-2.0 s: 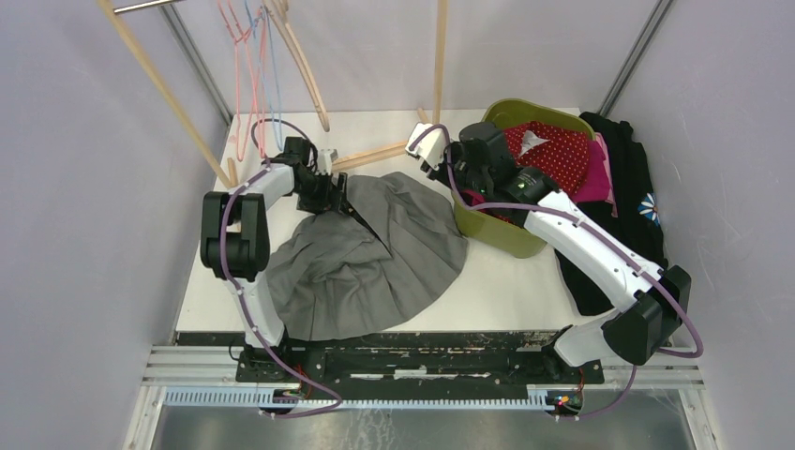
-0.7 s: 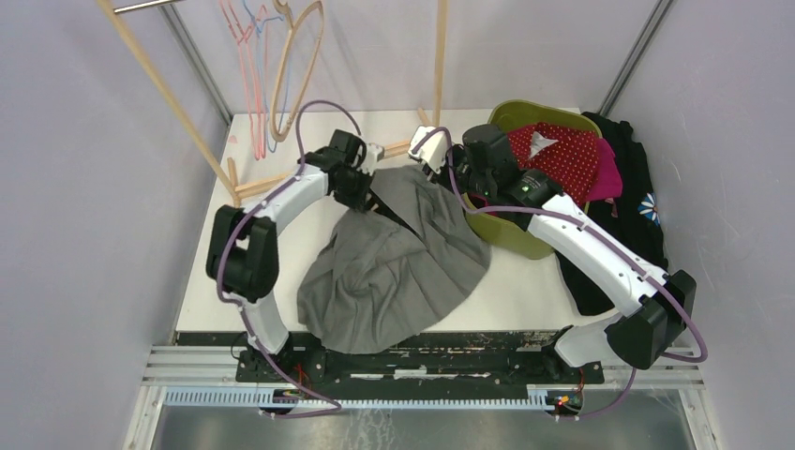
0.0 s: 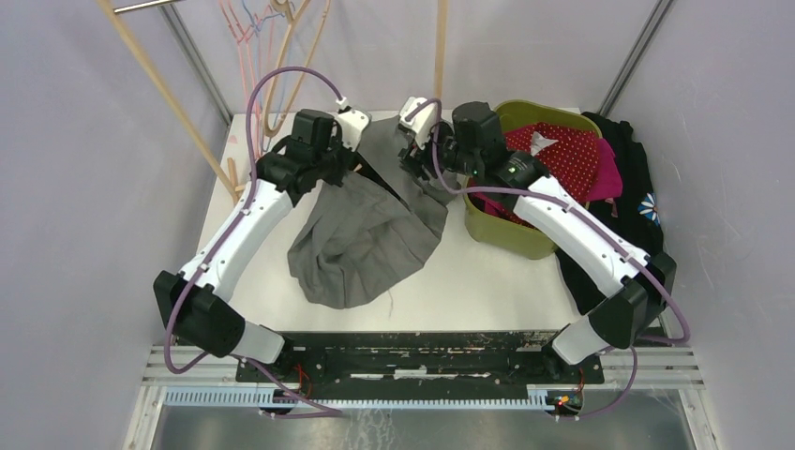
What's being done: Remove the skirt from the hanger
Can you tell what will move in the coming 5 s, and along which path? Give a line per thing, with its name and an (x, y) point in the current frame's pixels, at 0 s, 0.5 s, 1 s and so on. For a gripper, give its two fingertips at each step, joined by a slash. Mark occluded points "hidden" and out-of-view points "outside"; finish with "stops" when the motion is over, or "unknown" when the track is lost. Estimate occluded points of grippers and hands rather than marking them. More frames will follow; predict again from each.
grey pleated skirt: (369, 221) (367, 231) (376, 230) (379, 225) (377, 231) (373, 234) (371, 238) (371, 242) (371, 241) (371, 239) (368, 246)
wooden hanger: (355, 209) (358, 212) (363, 213) (365, 210) (364, 212) (364, 214) (355, 224) (348, 231) (348, 230) (348, 228) hidden
robot's left gripper: (346, 168)/(346, 168) (352, 168)/(352, 168) (351, 181)/(351, 181) (356, 183)/(356, 183) (356, 180)/(356, 180) (365, 170)/(365, 170) (364, 173)/(364, 173) (366, 180)/(366, 180) (367, 172)/(367, 172) (358, 167)/(358, 167) (369, 135)/(374, 141)
robot's right gripper: (399, 166)/(415, 140) (393, 169)/(408, 146) (413, 141)/(413, 141) (433, 113)/(433, 113) (432, 131)/(444, 118) (417, 145)/(426, 131) (408, 172)/(415, 158) (406, 194)/(412, 181) (402, 197)/(407, 187) (402, 190)/(402, 190) (401, 192)/(401, 192)

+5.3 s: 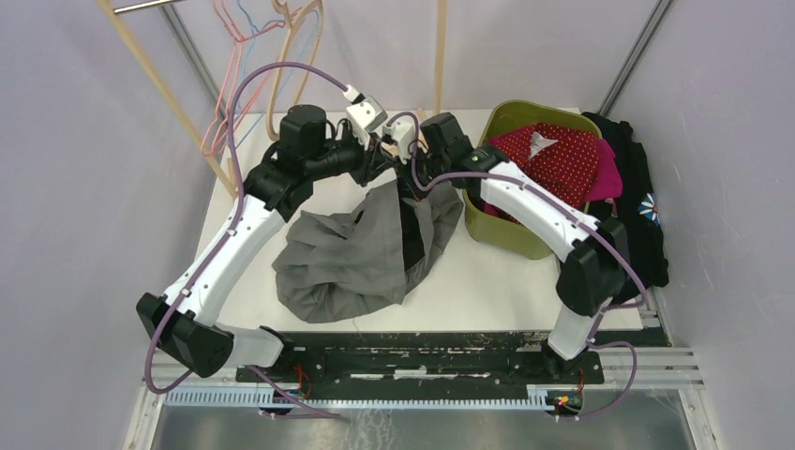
grey pleated skirt: (365, 254) (372, 243) (415, 201) (449, 164) (434, 170) (414, 212) (413, 219) (412, 223) (385, 188) (352, 135) (386, 167)
robot's left gripper: (396, 159)/(399, 163) (388, 161)/(391, 164) (382, 178)/(385, 180) (387, 201)/(388, 203) (375, 172)/(378, 175) (380, 175)/(383, 178) (395, 171)/(418, 194) (414, 181)/(428, 194) (388, 123)/(388, 123) (343, 43)/(343, 43) (379, 85)/(379, 85)
robot's right gripper: (394, 193)/(394, 193) (403, 167)/(403, 167) (442, 85)/(442, 85) (466, 50)/(466, 50) (431, 87)/(431, 87) (408, 162)/(408, 162) (402, 167)/(402, 167) (397, 178)/(397, 178) (427, 158)/(441, 146) (438, 163)/(457, 153) (433, 167)/(452, 155)

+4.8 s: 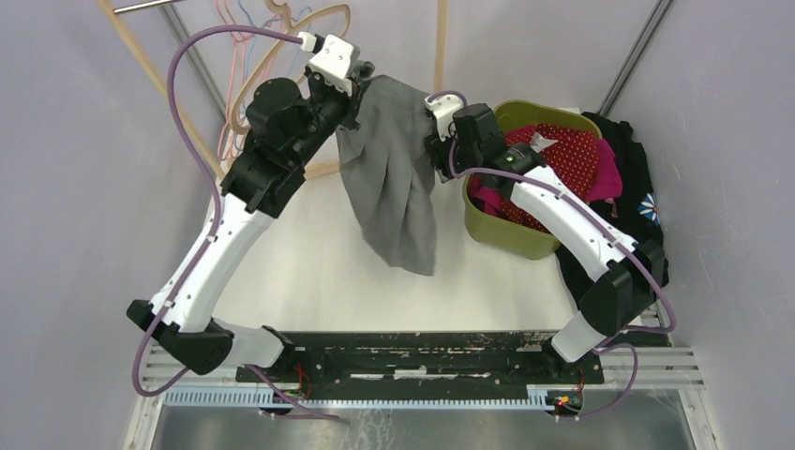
grey pleated skirt: (390, 168) (378, 165) (379, 171) (389, 160) (408, 118) (419, 153) (429, 196) (436, 192) (443, 187) stops
robot's left gripper: (371, 79)/(371, 79) (383, 84)/(383, 84) (392, 89)/(392, 89) (396, 102)/(396, 102) (345, 155)/(373, 172) (323, 155)/(358, 169) (339, 148)/(372, 163) (373, 192)/(397, 210) (404, 172)/(426, 189) (400, 166)/(409, 173) (407, 175)/(426, 189)
robot's right gripper: (436, 166)/(454, 154) (423, 169)/(441, 154) (375, 186)/(399, 169) (398, 198)/(398, 198) (433, 140)/(433, 140) (440, 176)/(440, 176) (447, 173)/(447, 173) (452, 150)/(452, 150) (488, 151)/(488, 151) (497, 151)/(497, 151) (496, 146)/(496, 146)

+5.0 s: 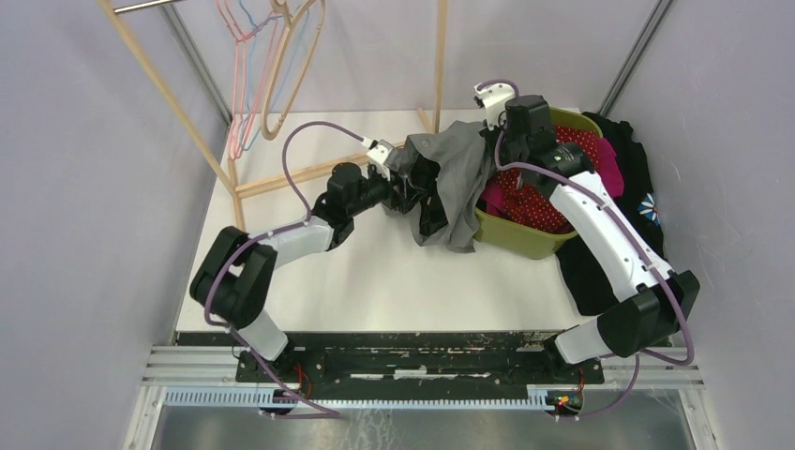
grey pleated skirt: (443, 184) (453, 183) (454, 184) (450, 186) (445, 184) (442, 183) (441, 183) (442, 182) (440, 178) (429, 181) (422, 181)
wooden hanger: hidden (444, 186) (445, 188) (442, 187) (440, 186) (438, 185) (436, 184) hidden hidden hidden (397, 173)
robot's left gripper: (408, 177)/(426, 191) (433, 186)/(433, 186) (413, 193)/(426, 202) (402, 210)/(416, 229) (411, 203)/(426, 224) (410, 193)/(427, 213) (421, 197)/(439, 221) (430, 187)/(430, 187) (405, 167)/(405, 167) (373, 191)/(373, 191) (350, 203)/(350, 203)
robot's right gripper: (496, 146)/(496, 146) (505, 143)/(505, 143) (505, 151)/(505, 151) (497, 153)/(497, 153) (495, 150)/(495, 150) (492, 151)/(492, 151) (491, 151)/(491, 151) (491, 149)/(491, 149) (490, 145)/(490, 145) (484, 118)/(484, 118) (499, 122)/(499, 122)

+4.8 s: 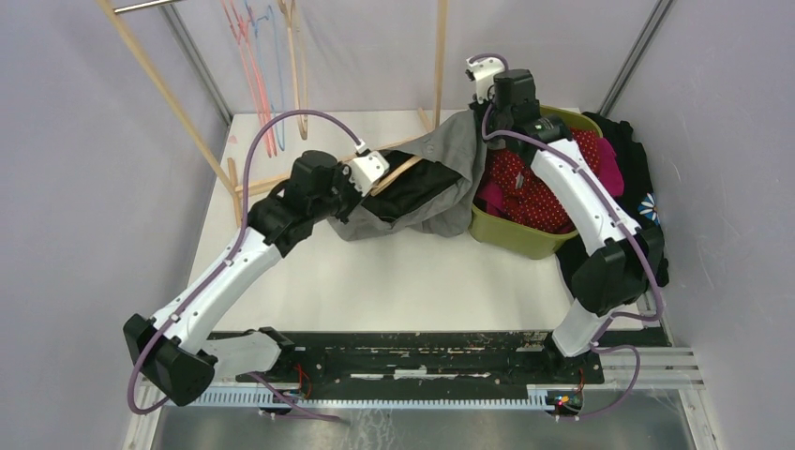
grey pleated skirt: (422, 183) (421, 177) (414, 146) (410, 161) (391, 163) (390, 196) (500, 128) (535, 133) (570, 131) (559, 151) (540, 167)
wooden hanger: (396, 177) (400, 166) (415, 118) (392, 142) (379, 121) (403, 58) (387, 95) (380, 122) (379, 132) stops
robot's left gripper: (360, 194)/(360, 194) (346, 205)/(346, 205) (380, 123)/(380, 123) (352, 146)/(352, 146) (341, 139)/(341, 139) (384, 57)/(384, 57) (351, 124)/(351, 124) (347, 145)/(347, 145) (349, 150)/(349, 150) stops
robot's right gripper: (485, 123)/(485, 123) (507, 123)/(507, 123) (471, 143)/(471, 143) (499, 124)/(499, 124) (481, 133)/(481, 133) (427, 179)/(427, 179) (543, 20)/(543, 20) outside (698, 16)/(698, 16) (582, 85)/(582, 85) (507, 182)/(507, 182)

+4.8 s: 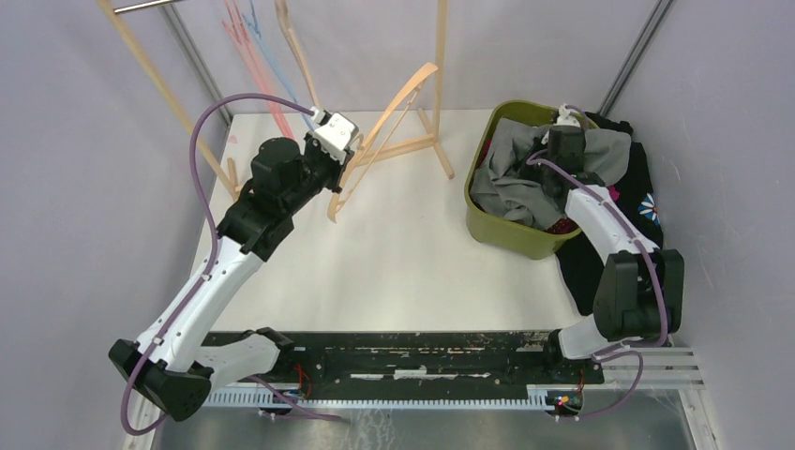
wooden hanger: (380, 138) (380, 142) (383, 159) (399, 185) (405, 204) (410, 203) (417, 190) (421, 173) (403, 120) (383, 70) (385, 68)
robot's left gripper: (352, 150)/(352, 150) (358, 140)/(358, 140) (363, 158)/(363, 158) (371, 178)/(371, 178) (380, 192)/(380, 192) (382, 192)/(382, 192) (381, 182)/(381, 182) (348, 137)/(365, 161) (342, 118)/(358, 135) (330, 129)/(344, 142) (354, 118)/(368, 129)
robot's right gripper: (517, 166)/(517, 166) (489, 173)/(499, 177) (504, 136)/(527, 131) (450, 137)/(462, 125) (423, 195)/(429, 181) (419, 207)/(429, 185) (418, 209)/(419, 208) (421, 199)/(421, 198) (409, 172)/(410, 171) (374, 111)/(375, 110) (371, 108)/(372, 107)

